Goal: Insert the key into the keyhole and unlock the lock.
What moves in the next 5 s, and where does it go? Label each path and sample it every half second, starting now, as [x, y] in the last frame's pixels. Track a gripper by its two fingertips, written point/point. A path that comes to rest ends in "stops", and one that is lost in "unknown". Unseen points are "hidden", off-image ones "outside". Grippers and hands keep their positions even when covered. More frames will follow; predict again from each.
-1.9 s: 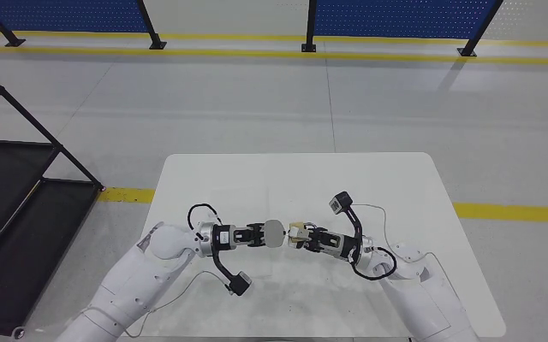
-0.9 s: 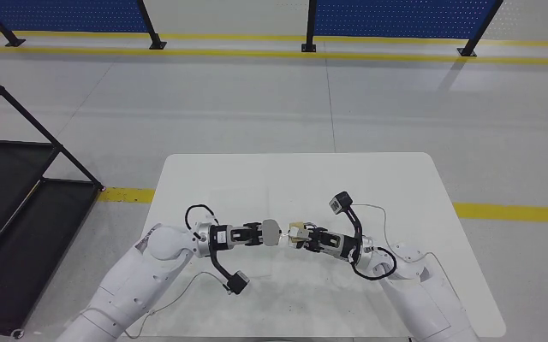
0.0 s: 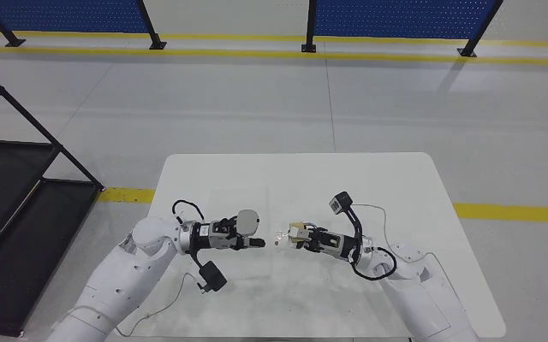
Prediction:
robot's left gripper: [255, 219]/[263, 245] [256, 200]/[260, 238] [250, 181]/[253, 238] [254, 177]/[261, 223] [259, 186]/[264, 225] [257, 217]/[257, 214] [260, 227]/[260, 222] [272, 232]/[270, 233] [274, 234]/[274, 234] [277, 235]/[276, 234] [281, 236]/[280, 236]

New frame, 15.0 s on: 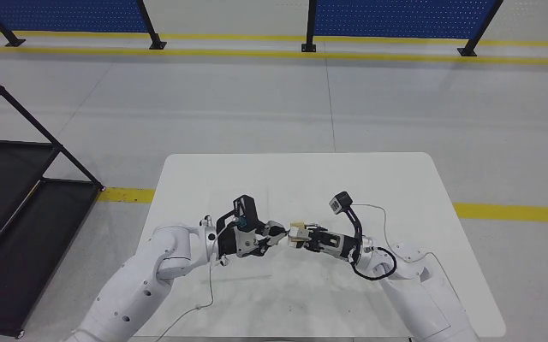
small silver key: [286, 233] [286, 233] [286, 233] [286, 233] [286, 233] [286, 233] [286, 233] [285, 233] [285, 238] [291, 242] [295, 245]
robot's left gripper: [286, 231]/[286, 231] [285, 231]/[285, 232] [286, 232]/[286, 232] [286, 232]/[286, 233] [286, 233]/[286, 234] [260, 208]/[274, 247] [227, 200]/[248, 248] stops
robot's right gripper: [288, 232]/[288, 232] [288, 232]/[288, 232] [288, 232]/[288, 232] [288, 232]/[288, 232] [288, 232]/[288, 232] [288, 232]/[288, 232] [288, 232]/[288, 232] [287, 233]/[287, 233] [284, 236]/[285, 237] [292, 243]/[293, 243] [297, 244]/[298, 245]

